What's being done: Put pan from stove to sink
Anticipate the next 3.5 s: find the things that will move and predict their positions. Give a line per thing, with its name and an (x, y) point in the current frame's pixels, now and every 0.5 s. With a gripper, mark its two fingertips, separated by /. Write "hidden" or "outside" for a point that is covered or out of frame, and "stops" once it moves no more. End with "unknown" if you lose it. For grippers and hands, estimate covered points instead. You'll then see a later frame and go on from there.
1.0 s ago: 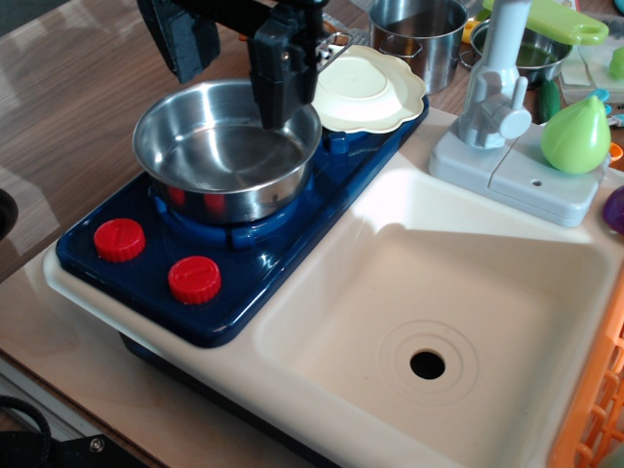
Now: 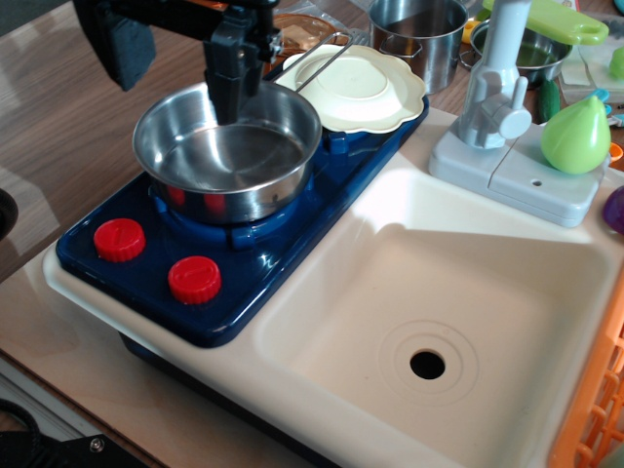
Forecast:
steel pan with wire handle: (229, 149) (229, 149) (229, 149) (229, 149) (232, 153) (299, 186) (366, 219) (419, 245)
black robot gripper: (126, 90)/(226, 124) (108, 117)/(205, 137) (96, 149)/(188, 161) (122, 169)/(183, 176) (140, 175)/(165, 178) (195, 200)/(225, 201) (250, 224)/(285, 224) (294, 244)/(332, 242)

